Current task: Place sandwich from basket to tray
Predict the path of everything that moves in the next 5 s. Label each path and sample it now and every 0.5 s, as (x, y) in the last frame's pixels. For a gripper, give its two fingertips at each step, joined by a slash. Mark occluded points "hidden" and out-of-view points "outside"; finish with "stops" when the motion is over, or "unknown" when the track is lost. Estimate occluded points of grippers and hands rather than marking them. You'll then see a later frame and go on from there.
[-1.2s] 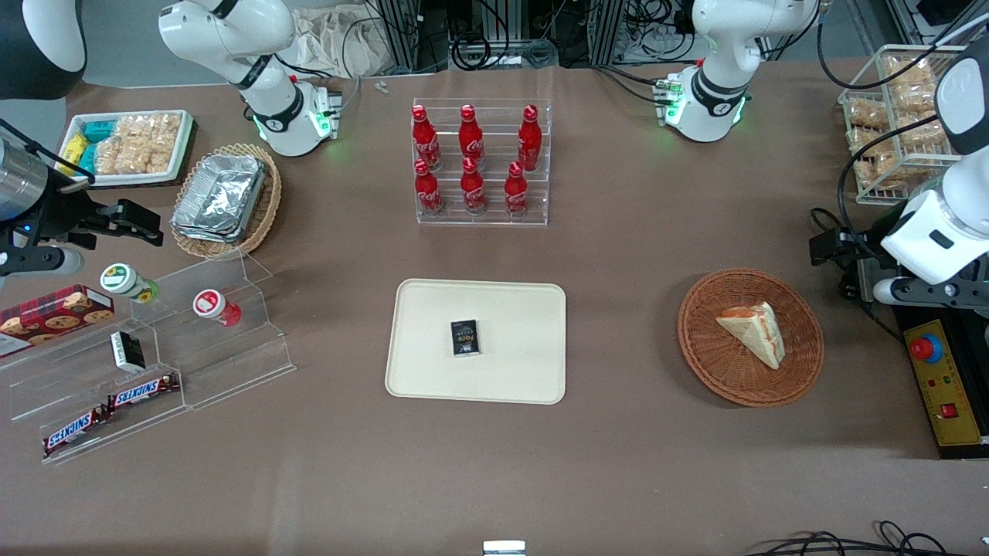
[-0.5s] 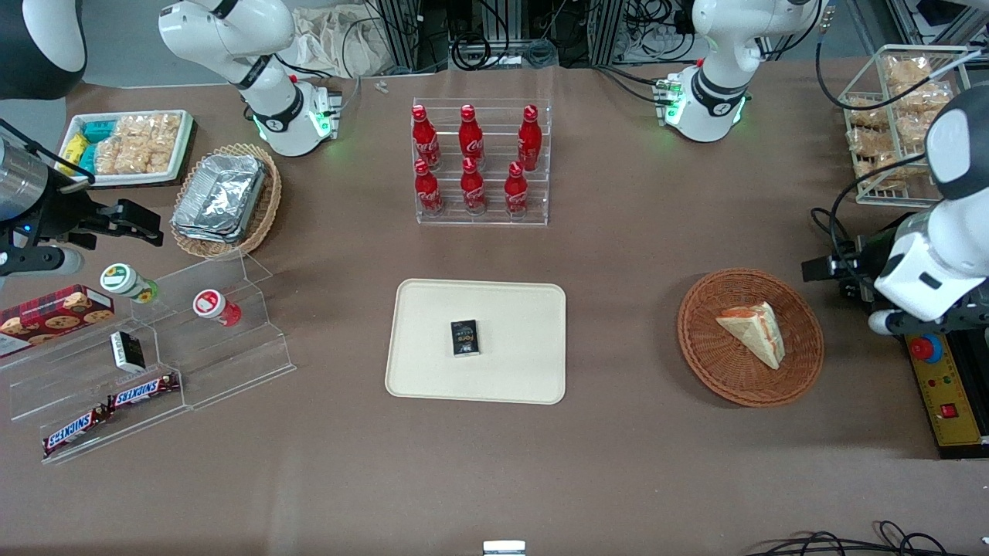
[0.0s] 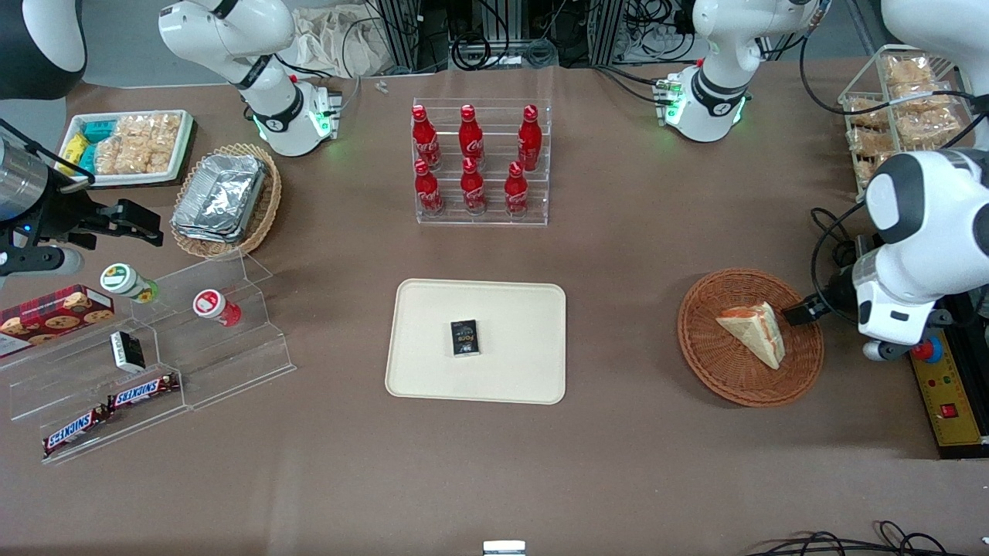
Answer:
triangular sandwich: (754, 332) (754, 332) (754, 332) (755, 332) (757, 331) (748, 323) (702, 318) hidden hidden hidden (542, 349)
gripper: (789, 323)/(828, 299) (763, 346)/(792, 316) (752, 351)/(778, 321) (742, 347)/(768, 319) (742, 341)/(754, 329) (762, 322)/(771, 316) (654, 302)/(666, 301) (543, 314)/(551, 315) (534, 339)/(546, 340) (527, 339)/(568, 338) (624, 337)/(675, 330)

